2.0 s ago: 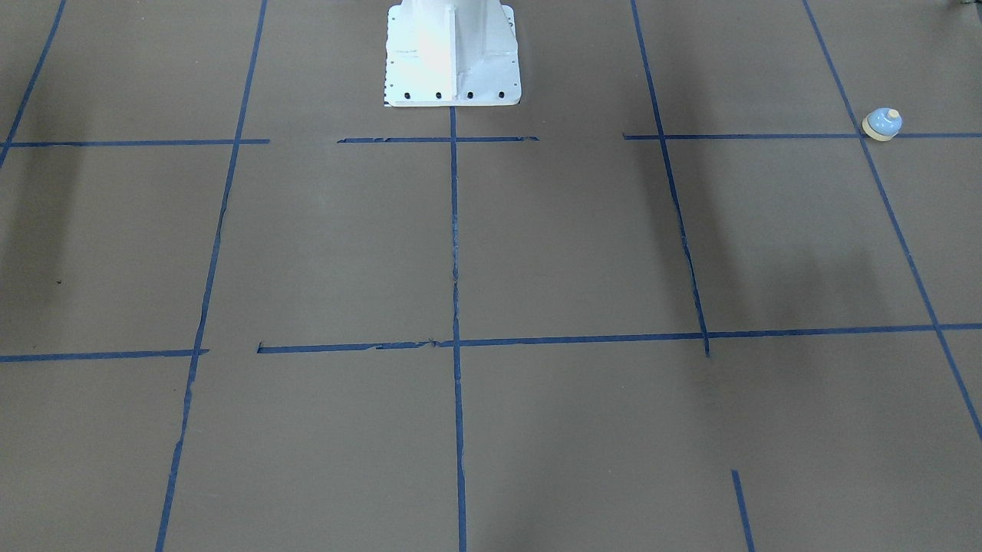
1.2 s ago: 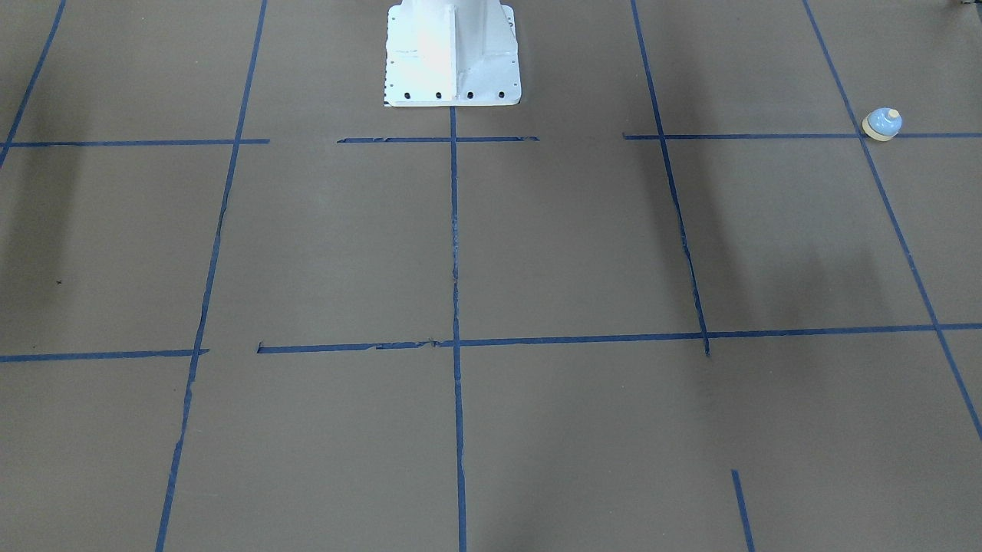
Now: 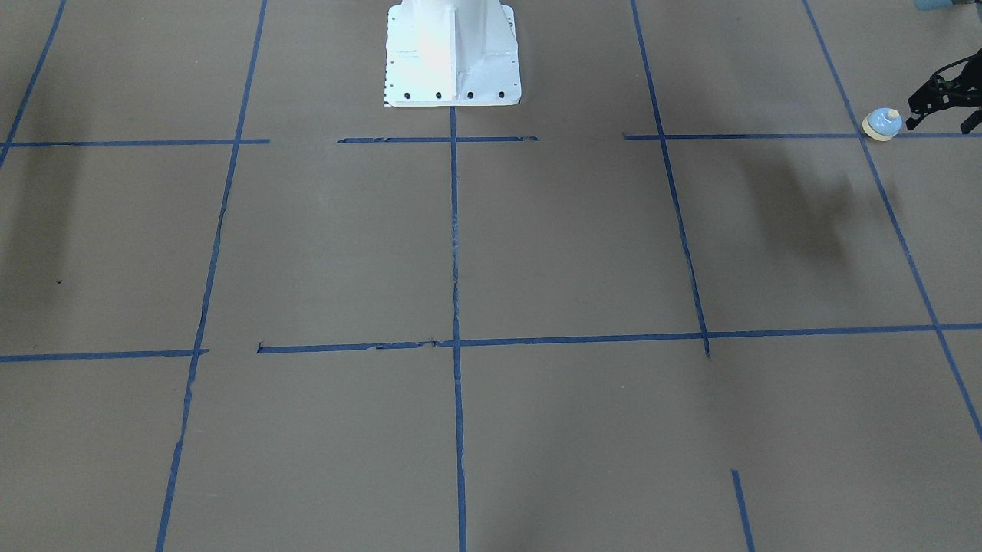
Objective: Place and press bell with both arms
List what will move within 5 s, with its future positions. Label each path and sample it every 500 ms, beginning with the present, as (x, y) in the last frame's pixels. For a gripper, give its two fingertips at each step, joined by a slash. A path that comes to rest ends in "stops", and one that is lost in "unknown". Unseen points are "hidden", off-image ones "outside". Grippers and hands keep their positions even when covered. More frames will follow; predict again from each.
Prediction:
blue bell with cream base: (882, 124) (882, 124) (882, 124) (882, 125) (881, 128) (866, 149) (846, 178) (762, 211) (584, 250) hidden hidden
robot's left gripper: (962, 133)/(912, 129) (923, 128)/(877, 122) (908, 125)/(864, 117) (904, 128)/(861, 120) (893, 132)/(863, 126) (898, 147)/(867, 140) (875, 180)/(839, 174) (776, 210)/(735, 207) (596, 241)/(555, 245) (511, 280)/(471, 285) (481, 276)/(443, 281)

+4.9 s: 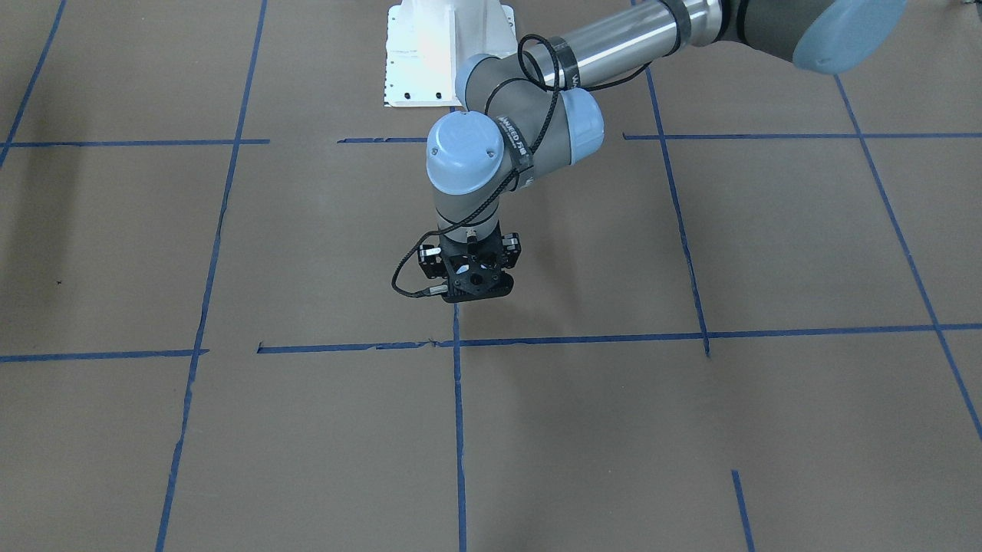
robot's left gripper: (483, 276)/(445, 281) (475, 281)/(437, 285) (475, 285)/(436, 289) (483, 280)/(427, 283) (582, 282)/(522, 280) (731, 273)/(668, 266) (883, 264)/(816, 253) (913, 259)/(845, 248) stops
robot's right gripper: outside outside outside outside outside (115, 241)/(46, 258) (328, 245)/(266, 254) (448, 279)/(405, 281) (446, 288)/(445, 289) stops

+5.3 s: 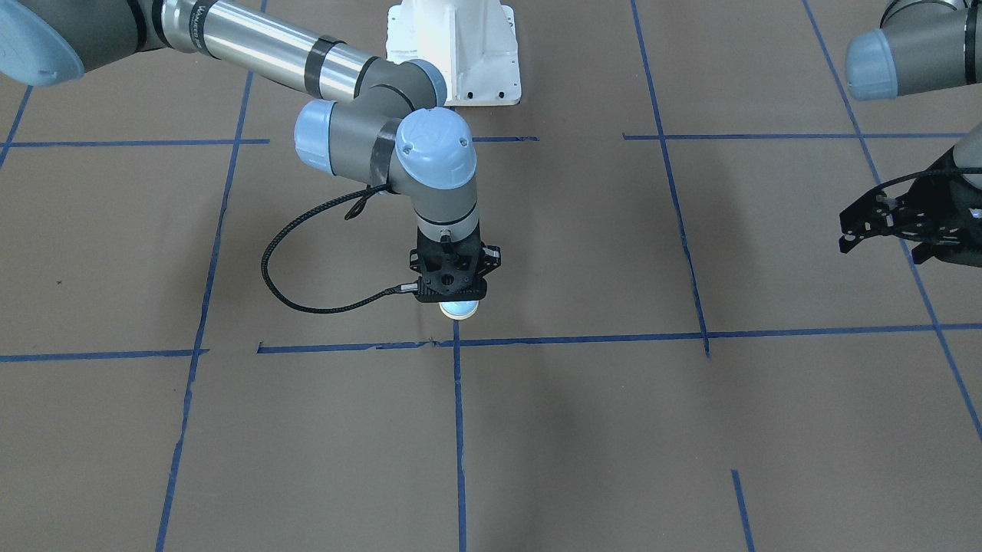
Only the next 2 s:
robot's left gripper: (913, 258)/(845, 248) (912, 258)/(845, 248) (952, 241)/(887, 231) outside/(970, 190) outside/(975, 165)
robot's right gripper: (462, 290)/(462, 290) (448, 310)/(436, 310) (328, 358)/(264, 362) (81, 352)/(9, 368) outside

